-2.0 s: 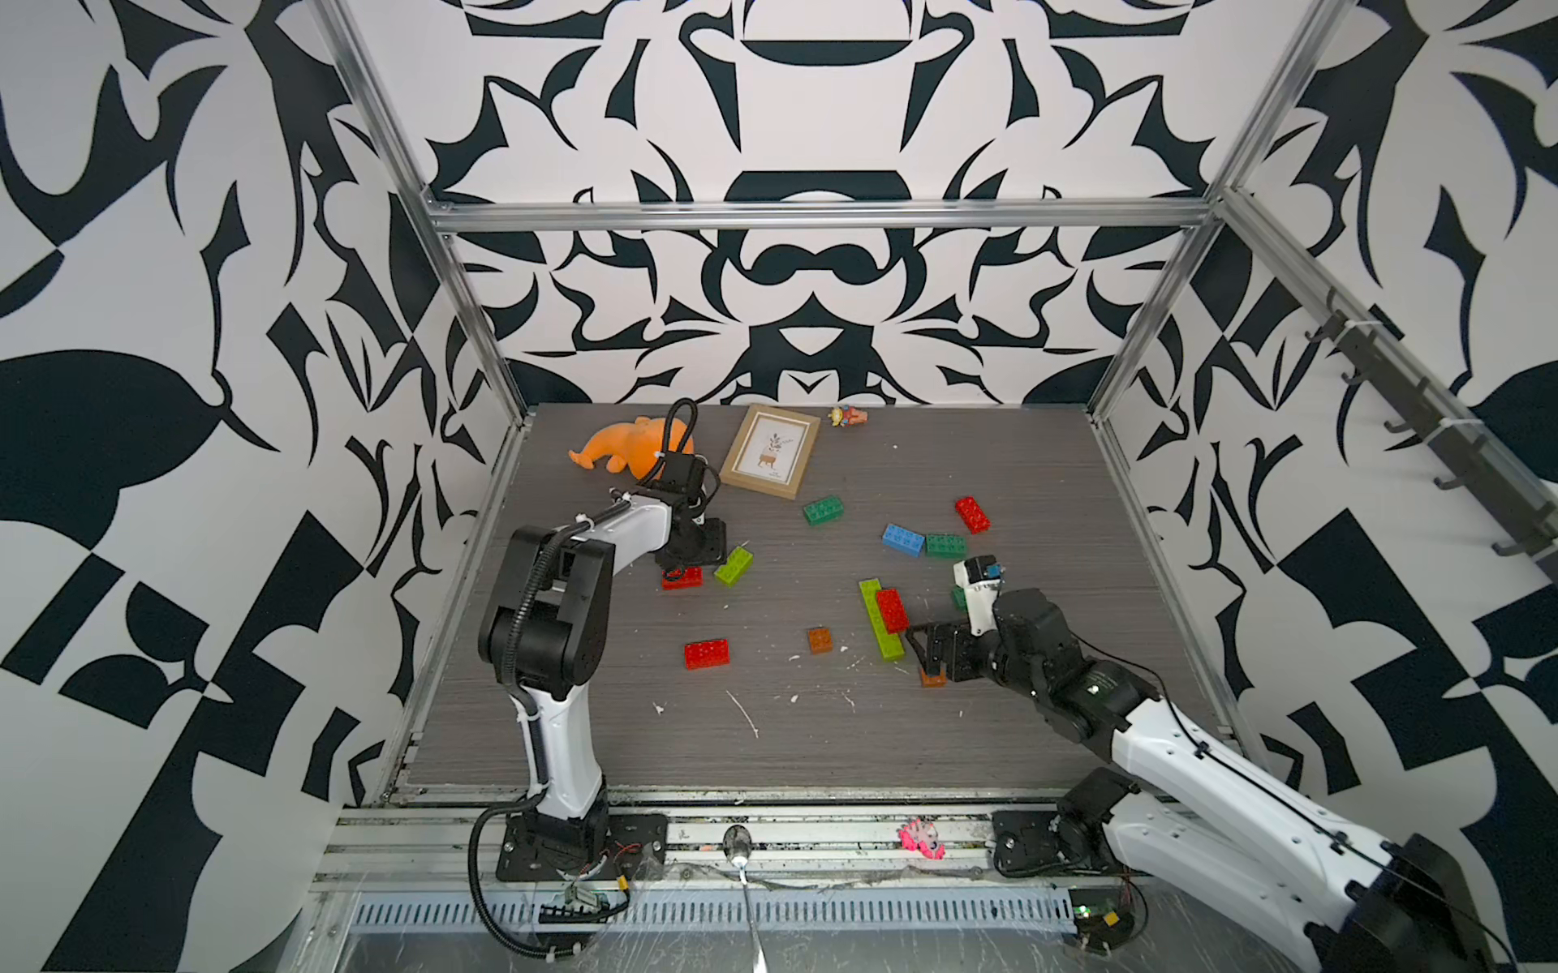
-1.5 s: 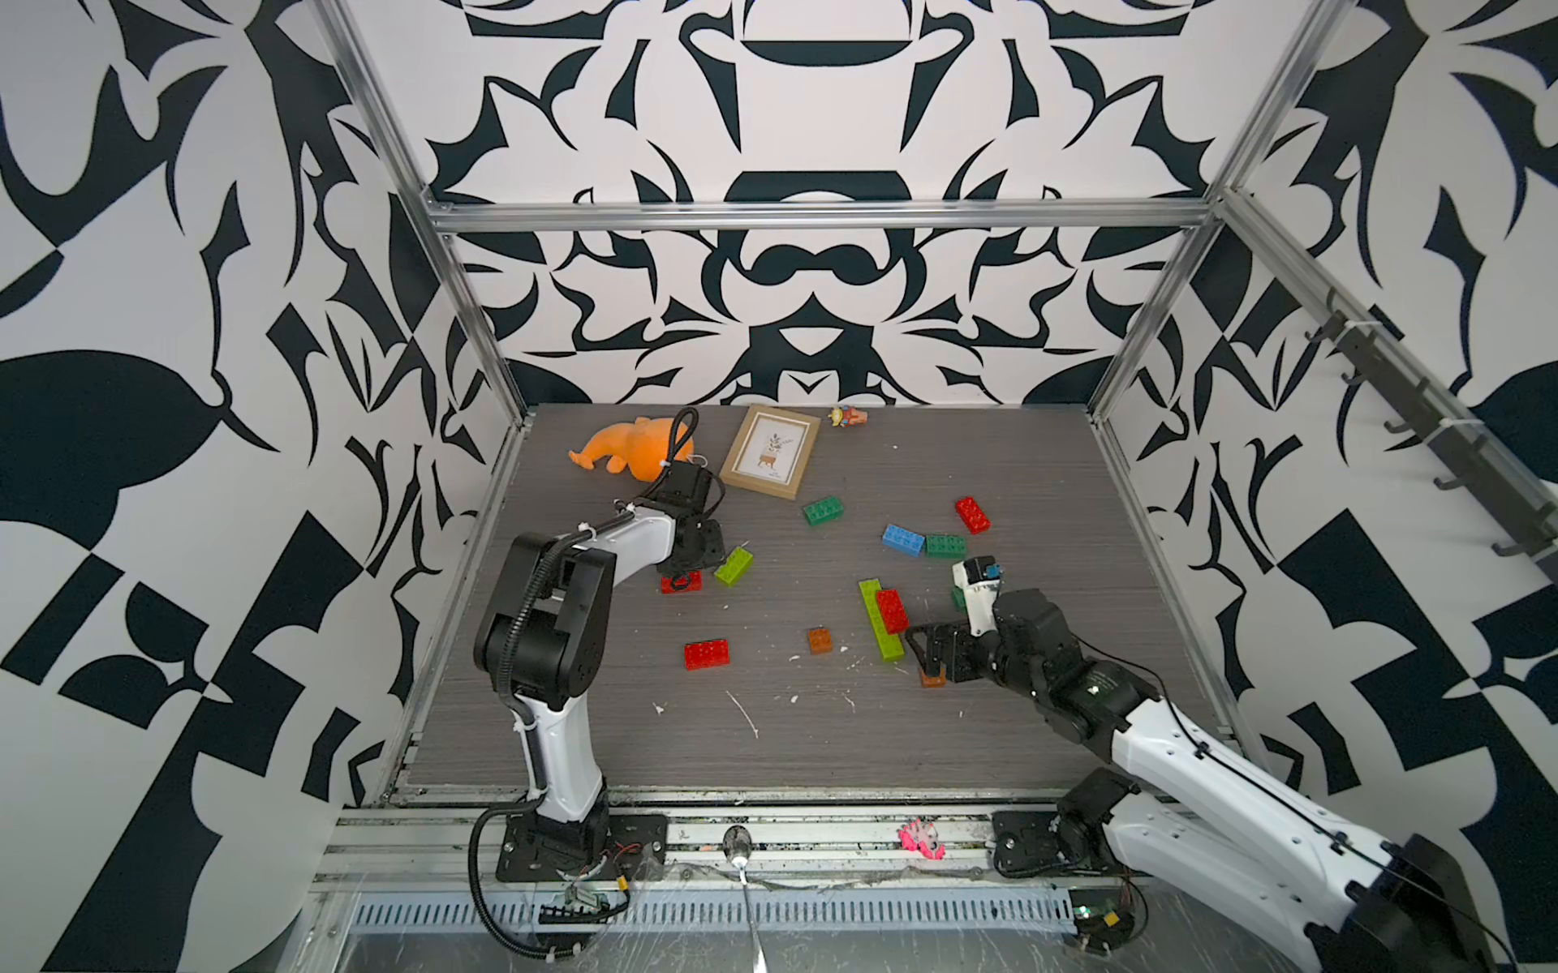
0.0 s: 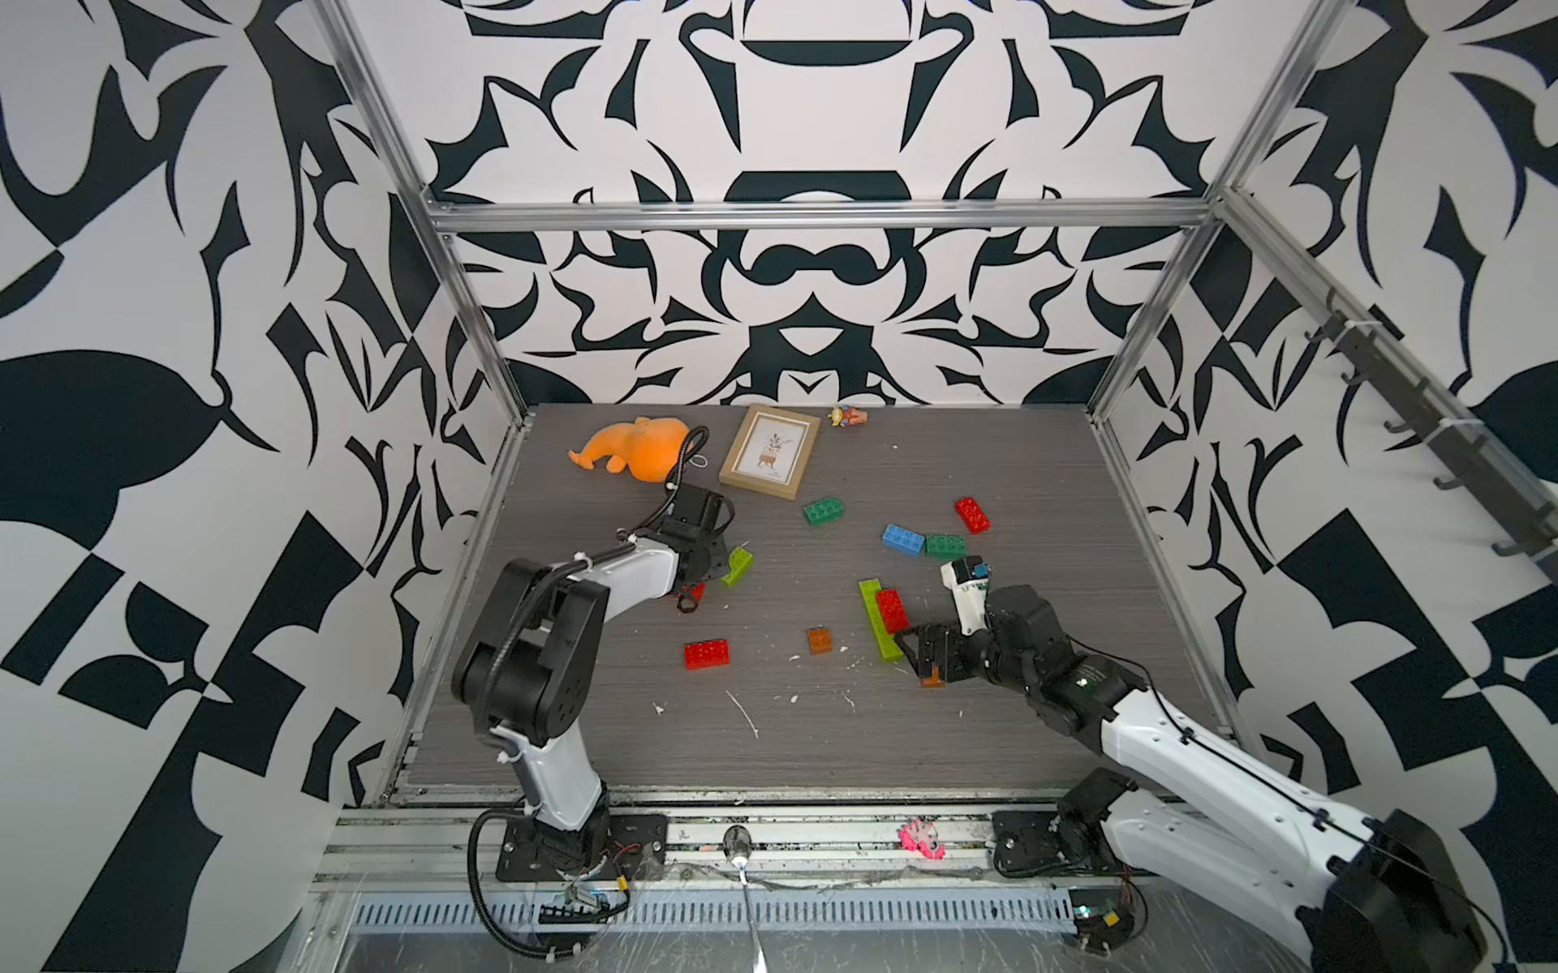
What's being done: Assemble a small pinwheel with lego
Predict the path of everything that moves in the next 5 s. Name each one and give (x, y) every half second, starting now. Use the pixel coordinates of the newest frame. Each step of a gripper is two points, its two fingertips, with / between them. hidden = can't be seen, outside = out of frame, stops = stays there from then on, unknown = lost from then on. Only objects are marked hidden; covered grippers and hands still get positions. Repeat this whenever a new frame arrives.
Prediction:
left gripper: (686, 596)/(708, 579) (759, 620)/(767, 599) (831, 645)/(826, 619) (860, 652)/(851, 626) (861, 649)/(853, 622) (861, 646)/(856, 619) (864, 643)/(859, 617) (867, 640)/(862, 615) stops
right gripper: (896, 635)/(920, 674) (896, 618)/(918, 650) (896, 600)/(916, 627) (895, 595)/(913, 619) (895, 599)/(910, 622) (894, 602)/(907, 624) (893, 603)/(906, 627) (893, 603)/(906, 630) (898, 603)/(908, 628) stops

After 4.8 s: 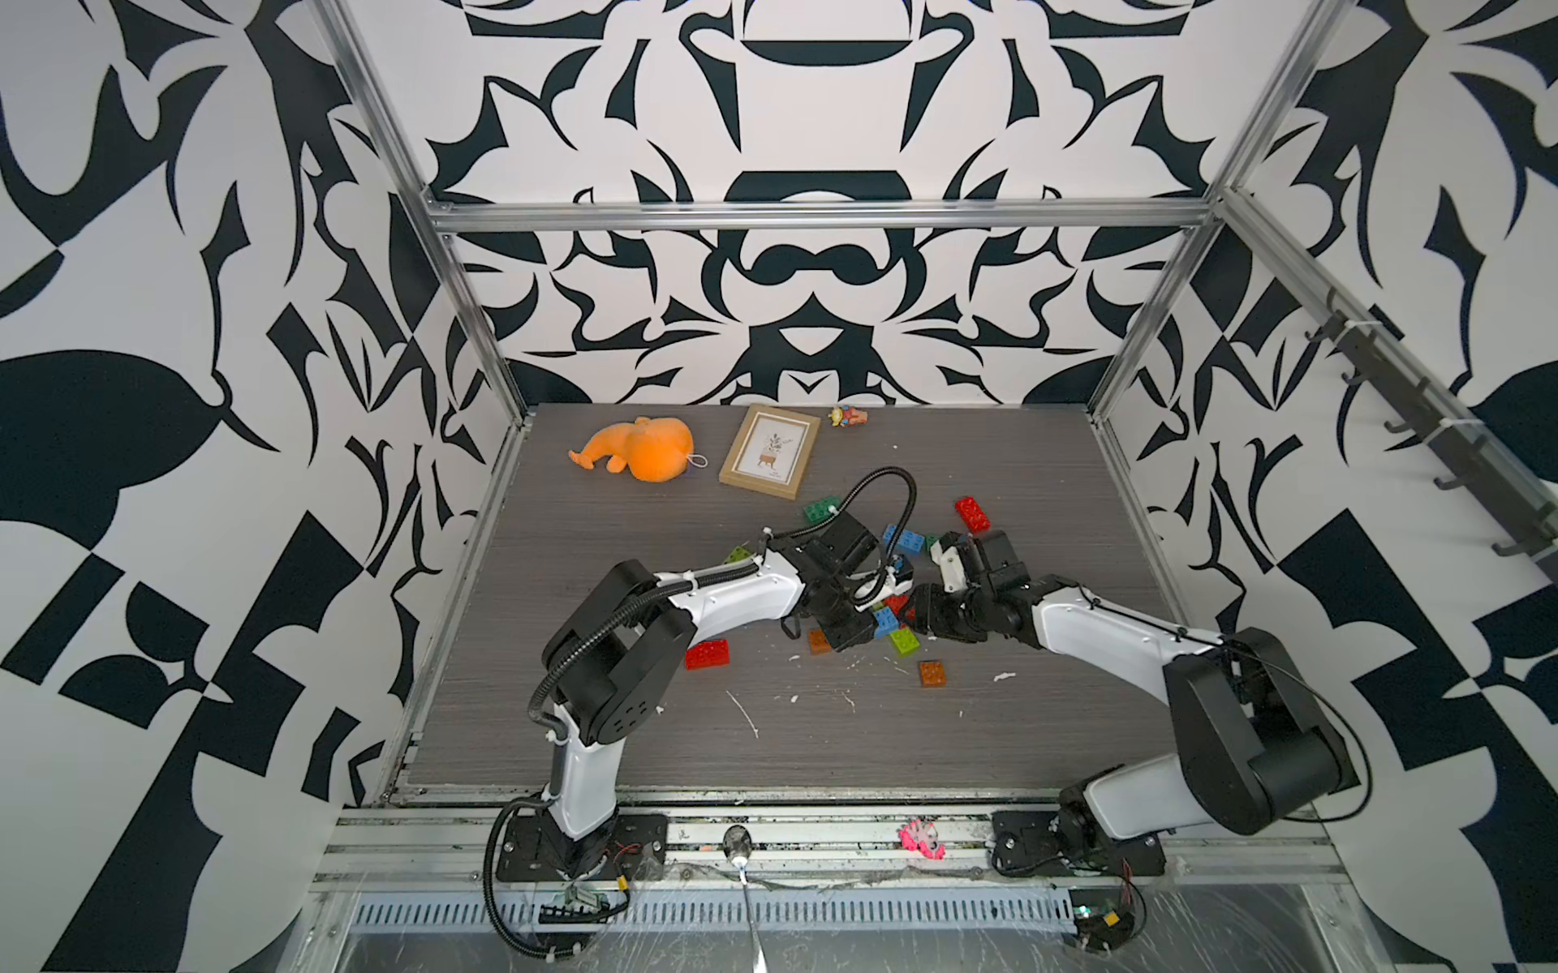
left gripper: (876, 635)/(869, 611) (879, 635)/(869, 613) (876, 669)/(857, 632) (880, 667)/(861, 631) (884, 664)/(864, 630) (879, 658)/(864, 629) (872, 654)/(859, 628) (866, 652)/(854, 626) (865, 647)/(854, 622) stops

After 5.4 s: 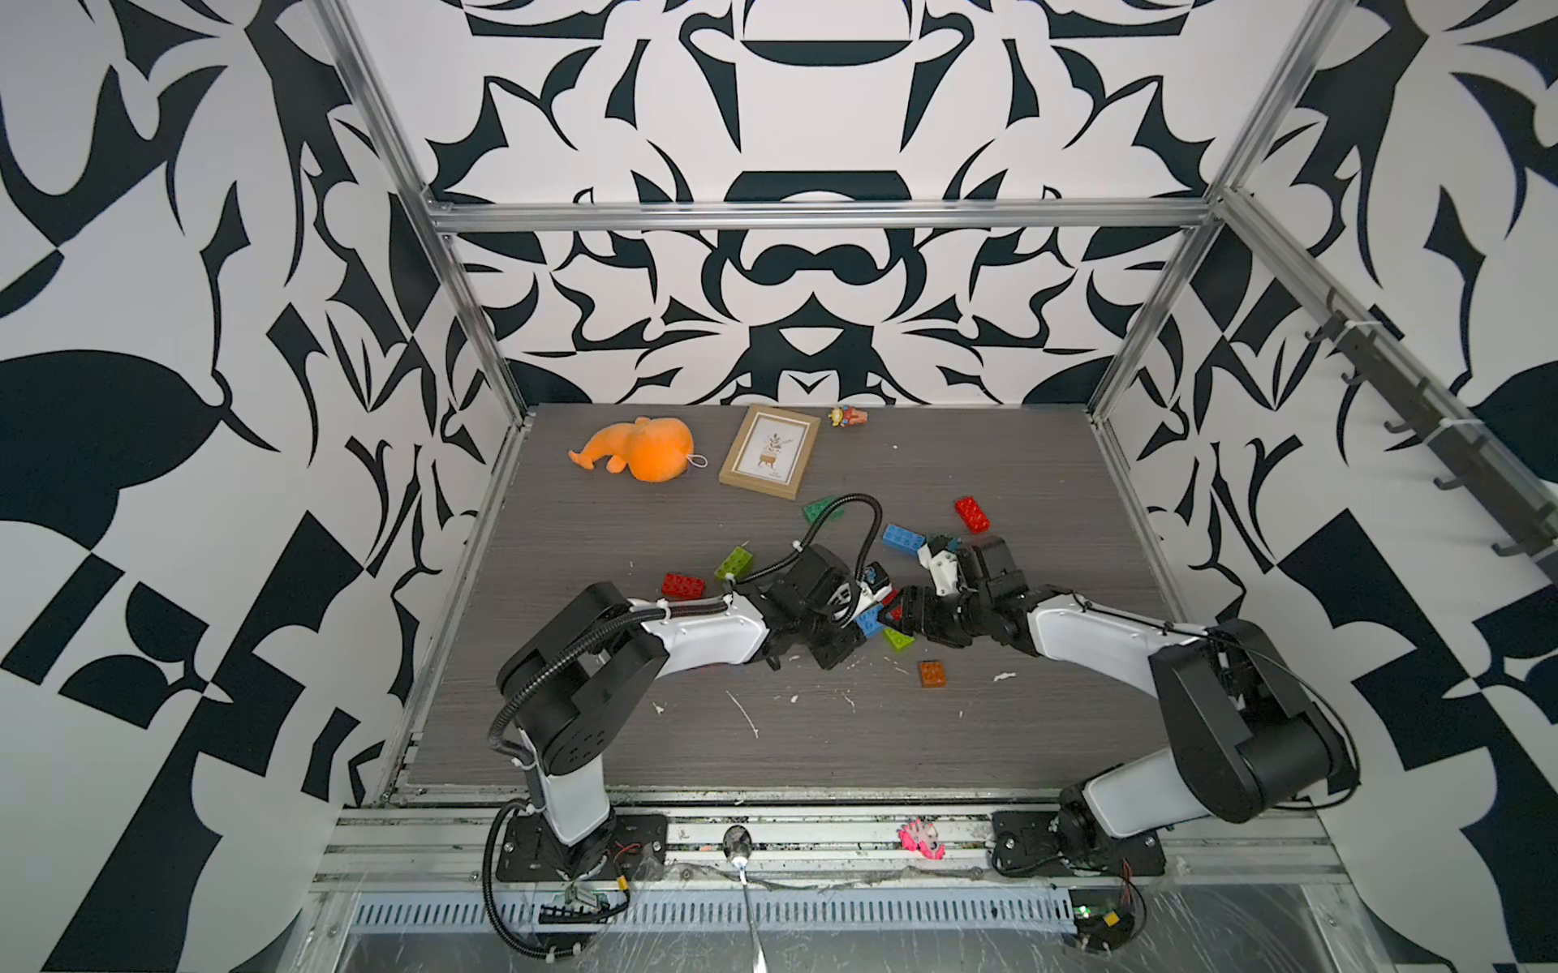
left gripper: (864, 640)/(854, 615) (868, 638)/(858, 613) (871, 635)/(863, 609) (866, 640)/(853, 614) (858, 646)/(840, 621) (793, 657)/(787, 624) (746, 660)/(744, 625) (741, 650)/(739, 618) (751, 676)/(749, 642) (762, 715)/(758, 679) (773, 733)/(766, 698)

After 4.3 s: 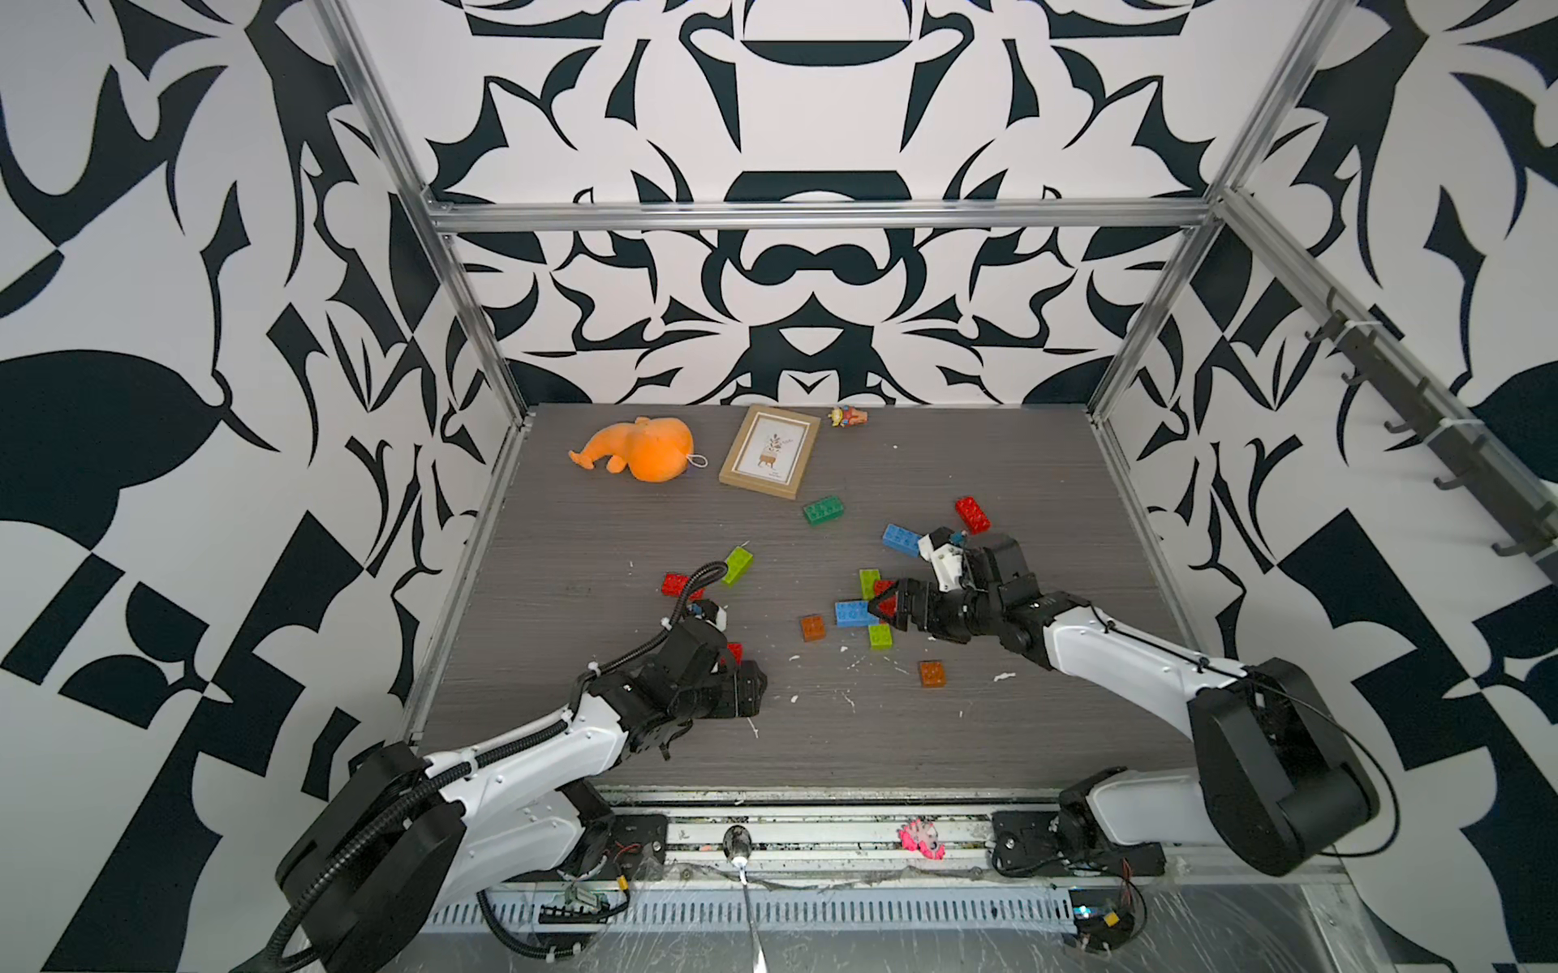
red brick: (721, 654) hidden hidden (752, 679) hidden hidden hidden hidden hidden hidden hidden
left gripper: (757, 708)/(755, 671) (769, 726)/(763, 690) (780, 743)/(771, 709) (802, 761)/(792, 725) (858, 749)/(846, 713) (903, 734)/(888, 698) (904, 710)/(886, 676) (909, 698)/(884, 664) (910, 690)/(882, 656) stops
right gripper: (869, 598)/(891, 625) (875, 617)/(900, 643) (882, 636)/(910, 661) (876, 620)/(903, 645) (864, 607)/(891, 632) (857, 595)/(883, 622) (869, 595)/(890, 621) (879, 600)/(899, 627) stops

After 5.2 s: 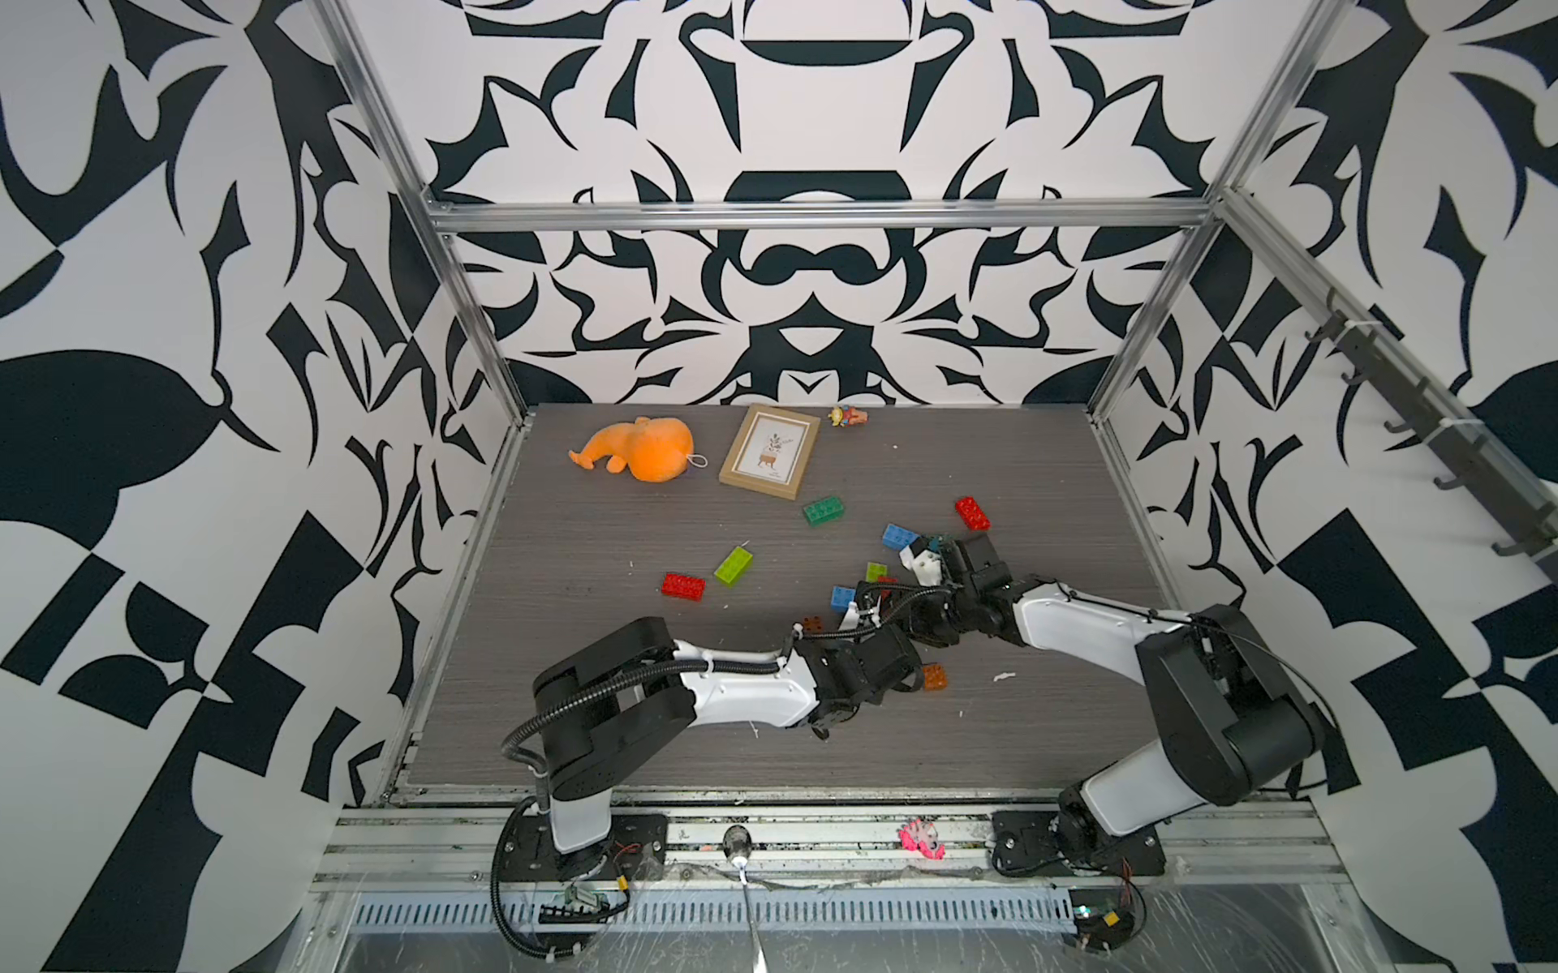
left gripper: (913, 681)/(881, 647) (915, 678)/(881, 644) (915, 674)/(882, 640) (915, 671)/(884, 637) (913, 669)/(883, 636) (890, 668)/(874, 635) (827, 698)/(837, 651) (800, 719)/(823, 664) (791, 724)/(815, 667) (792, 715)/(822, 659) (802, 698)/(842, 647)
right gripper: (879, 603)/(898, 630) (881, 600)/(898, 627) (882, 598)/(899, 625) (884, 598)/(901, 625) (886, 598)/(903, 625) (882, 603)/(902, 629) (871, 626)/(896, 651) (848, 631)/(879, 656) (845, 617)/(872, 643) (869, 591)/(888, 617) (900, 555)/(911, 579)

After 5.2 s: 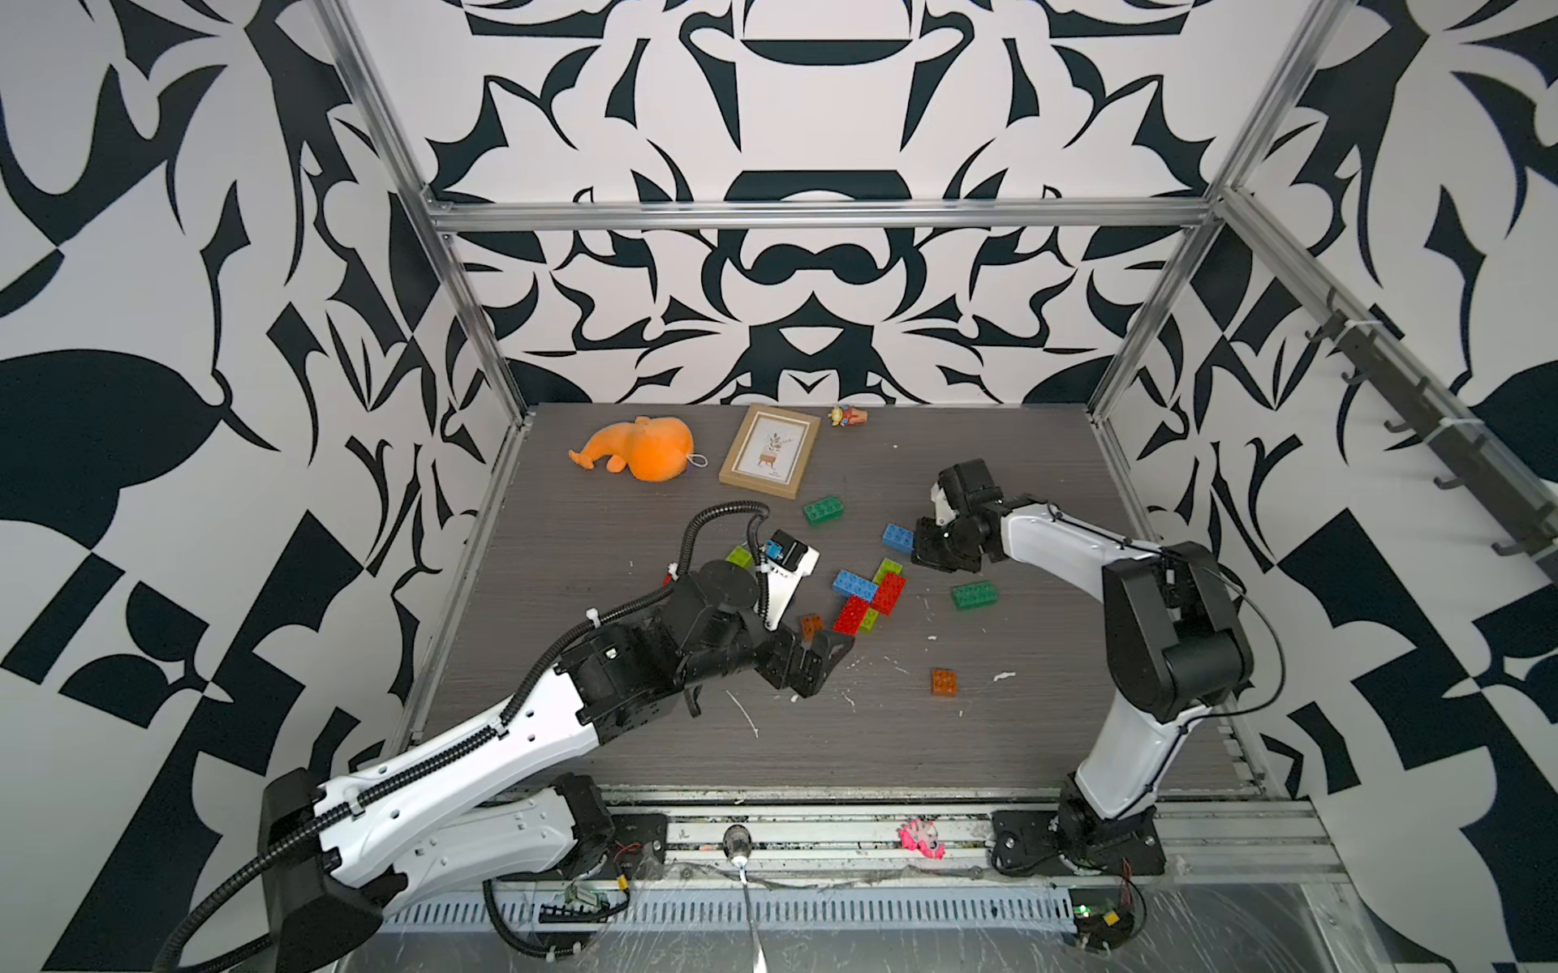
blue brick: (903, 538) (898, 538) (865, 531) (851, 528) (850, 528) (850, 526) (848, 525) (847, 525) (845, 523) (898, 494) (895, 574)
right gripper: (913, 540)/(920, 564) (908, 533)/(915, 557) (882, 529)/(891, 552) (858, 525)/(870, 548) (848, 524)/(860, 550) (844, 531)/(859, 555) (842, 534)/(859, 555) (842, 533)/(859, 552) (840, 533)/(859, 550) (889, 513)/(918, 508) (890, 591)/(913, 580)

